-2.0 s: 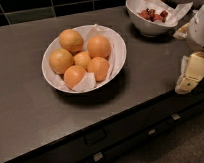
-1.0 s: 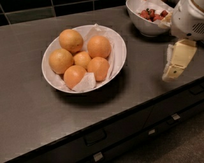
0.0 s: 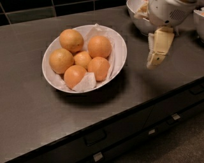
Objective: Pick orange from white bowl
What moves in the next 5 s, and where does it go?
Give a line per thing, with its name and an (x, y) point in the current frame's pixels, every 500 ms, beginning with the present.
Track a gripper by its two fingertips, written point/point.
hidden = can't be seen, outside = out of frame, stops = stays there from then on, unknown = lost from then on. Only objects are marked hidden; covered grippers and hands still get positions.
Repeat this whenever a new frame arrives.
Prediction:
robot gripper: (135, 17)/(149, 67) (111, 17)/(132, 61) (102, 15)/(124, 58) (97, 23)/(115, 56) (93, 27)/(109, 55) (92, 29)/(107, 54) (91, 30)/(106, 54) (91, 32)/(105, 53) (91, 34)/(104, 54) (90, 36)/(104, 56) (90, 37)/(104, 57)

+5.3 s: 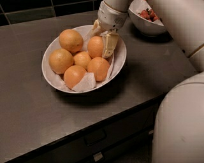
robot gripper: (90, 39)/(105, 57) (89, 38)/(104, 56) (88, 36)/(101, 53) (89, 37)/(103, 54) (89, 37)/(104, 55) (90, 37)/(106, 56) (90, 38)/(106, 56) (90, 38)/(106, 55) (90, 39)/(106, 56) (90, 40)/(107, 58) (91, 41)/(107, 59)

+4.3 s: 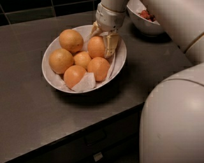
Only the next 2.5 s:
orange: (99, 48) (99, 48) (99, 48) (99, 46) (98, 43) (97, 39)
robot gripper: (90, 40)/(106, 57) (91, 41)/(107, 58) (91, 41)/(107, 58) (91, 40)/(107, 57) (90, 35)/(106, 54) (90, 31)/(106, 51)

